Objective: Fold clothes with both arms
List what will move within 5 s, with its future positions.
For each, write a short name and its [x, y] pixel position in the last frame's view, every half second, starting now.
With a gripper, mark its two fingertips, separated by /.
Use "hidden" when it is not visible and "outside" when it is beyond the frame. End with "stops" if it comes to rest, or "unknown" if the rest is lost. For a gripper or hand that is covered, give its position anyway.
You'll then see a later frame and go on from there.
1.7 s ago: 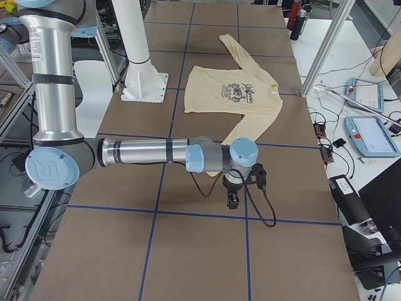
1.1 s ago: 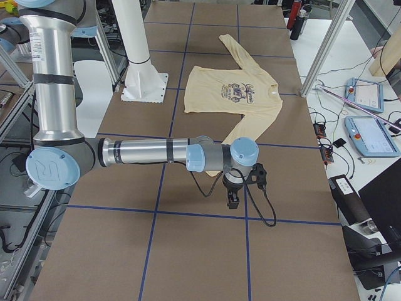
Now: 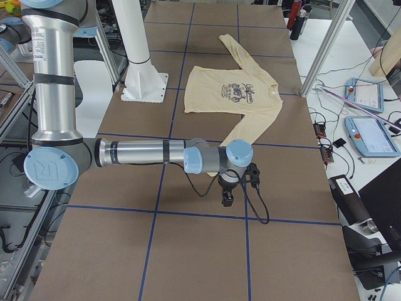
robot's right gripper: [221, 182]/[224, 202] [221, 168]/[223, 187] [219, 160]/[217, 177] [218, 164]/[215, 180] [217, 165]/[215, 179] [216, 172]/[215, 174] [218, 159]/[218, 159] [232, 126]/[232, 126] [247, 96]/[247, 96] [253, 71]/[253, 72] [246, 50]/[246, 50]

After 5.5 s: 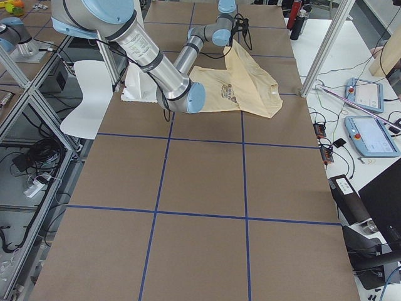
robot's left gripper: outside outside outside [233, 12]/[230, 16] [232, 25]/[230, 28] [232, 30]/[230, 34] [230, 33]/[229, 35] [229, 34]/[228, 36] [228, 35]/[227, 37] [228, 36]/[228, 36] [238, 34]/[238, 34]
robot's right gripper: [231, 44]/[231, 45] [223, 45]/[223, 48] [222, 41]/[221, 54] [219, 54]/[217, 68] [229, 74]/[224, 89] [233, 87]/[228, 103] [233, 90]/[228, 106] [233, 90]/[227, 106] [233, 90]/[227, 106] [234, 90]/[228, 106] [234, 101]/[229, 118]

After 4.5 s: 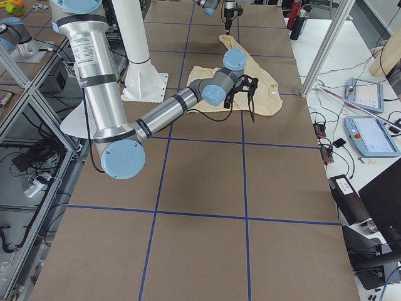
robot's left gripper: [228, 36]/[228, 36] [238, 34]/[238, 34] [236, 47]/[236, 47] [234, 62]/[234, 62] [236, 71]/[236, 72] [240, 75]/[240, 75] [240, 79]/[240, 79] [236, 71]/[237, 74] [227, 54]/[228, 56] [226, 45]/[226, 48] [224, 39]/[223, 42]
robot's right gripper: [234, 90]/[228, 106] [234, 101]/[229, 118] [235, 120]/[231, 138] [236, 125]/[233, 143] [237, 125]/[234, 143] [237, 126]/[233, 144] [237, 125]/[234, 144] [238, 123]/[233, 141] [229, 112]/[220, 127] [212, 105]/[201, 116] [198, 103]/[187, 114]

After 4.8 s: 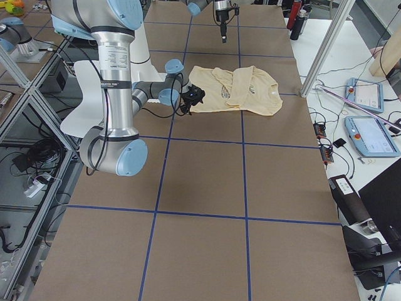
robot's left gripper: [225, 41]/[224, 44] [223, 38]/[222, 41] [223, 38]/[222, 41] [223, 38]/[222, 41] [223, 38]/[222, 41] [223, 38]/[222, 41] [222, 38]/[222, 41] [215, 39]/[218, 41] [197, 51]/[201, 54] [189, 62]/[192, 66] [187, 68]/[190, 71]
robot's right gripper: [202, 104]/[192, 114] [194, 104]/[183, 114] [192, 105]/[181, 114] [191, 105]/[181, 114] [190, 108]/[183, 113] [187, 110]/[187, 111] [186, 109]/[186, 109] [179, 109]/[179, 109] [175, 109]/[175, 109] stops

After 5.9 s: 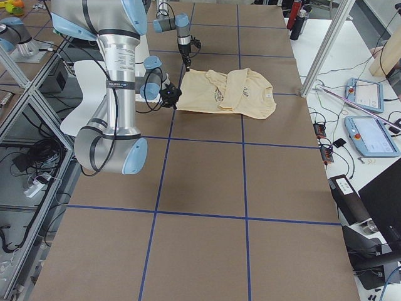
yellow long-sleeved shirt: [227, 93] [224, 91] [216, 89] [214, 88] [220, 89] [226, 90] [230, 91] [232, 92] stops
robot's left gripper: [188, 71]/[188, 72] [187, 67]/[187, 67] [181, 58]/[181, 58] [179, 51]/[179, 51] [200, 50]/[201, 50] [215, 48]/[215, 48] [222, 51]/[222, 51] [232, 55]/[232, 55] [237, 59]/[237, 59] [241, 62]/[241, 63] [243, 65]/[244, 65]
robot's right gripper: [176, 109]/[176, 109] [175, 108]/[175, 108] [166, 101]/[166, 101] [167, 95]/[167, 95] [190, 93]/[190, 93] [213, 94]/[213, 94] [229, 96]/[229, 96] [242, 101]/[242, 101] [251, 109]/[251, 109] [255, 110]/[255, 110] [257, 111]/[257, 111]

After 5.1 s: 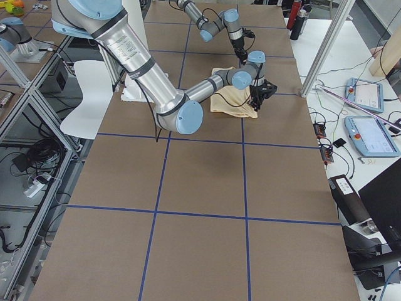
robot's left gripper: [243, 65]/[244, 65] [243, 62]/[246, 64] [242, 56]/[245, 57] [241, 54]/[244, 55] [241, 53]/[244, 54] stops
robot's right gripper: [257, 110]/[256, 110] [260, 102]/[253, 108] [242, 99]/[234, 106] [228, 100]/[218, 107] [220, 106]/[209, 112] [216, 106]/[206, 112] [215, 107]/[206, 112] [216, 107]/[207, 112] [215, 108]/[214, 108] stops

